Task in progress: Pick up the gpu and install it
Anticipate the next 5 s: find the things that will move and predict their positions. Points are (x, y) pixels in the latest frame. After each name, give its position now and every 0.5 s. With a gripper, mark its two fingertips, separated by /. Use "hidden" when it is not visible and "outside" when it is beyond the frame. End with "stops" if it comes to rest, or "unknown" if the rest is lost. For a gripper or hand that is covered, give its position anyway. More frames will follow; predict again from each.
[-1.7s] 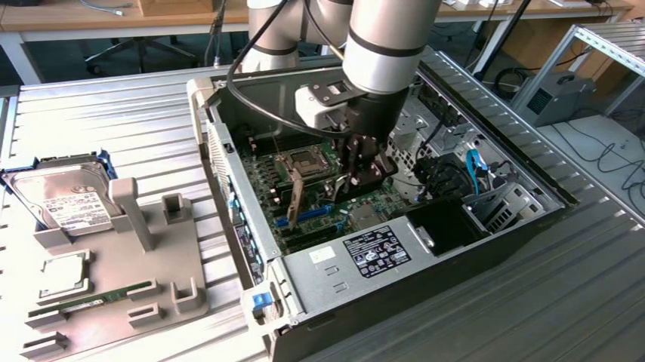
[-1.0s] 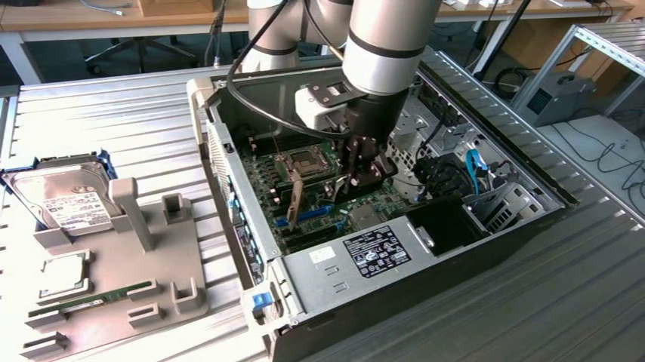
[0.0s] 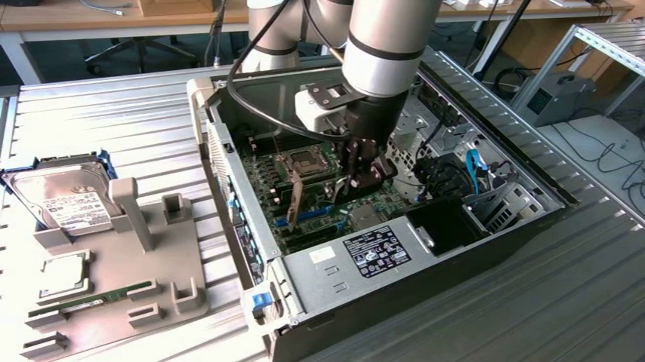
graphics card with metal bracket: (338, 190) (338, 191) (337, 191) (336, 192) (335, 192) (333, 192) (330, 193) (327, 193) (325, 194) stops
gripper: (345, 182)/(351, 190) (345, 182)/(350, 190) (344, 183)/(350, 191) (343, 183)/(349, 191) (342, 183)/(348, 191) (340, 183)/(346, 190) (338, 183)/(343, 190) (335, 183)/(341, 191) (333, 184)/(339, 192) stops

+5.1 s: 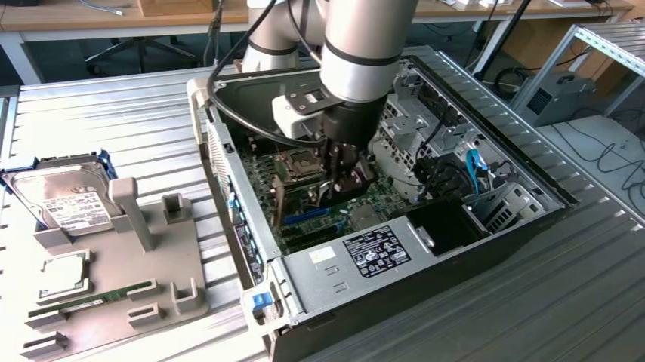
graphics card with metal bracket: (321, 195) (318, 196) (316, 197) (316, 198) (315, 199) (315, 199) (314, 200) (313, 201) (311, 202) stops
gripper: (329, 186)/(335, 194) (328, 186)/(333, 194) (326, 188)/(331, 196) (325, 189)/(330, 197) (324, 189)/(330, 197) (324, 190)/(330, 197) (323, 190)/(329, 198) (322, 191)/(327, 199) (320, 191)/(325, 199) (318, 192)/(323, 200) (315, 193)/(320, 201)

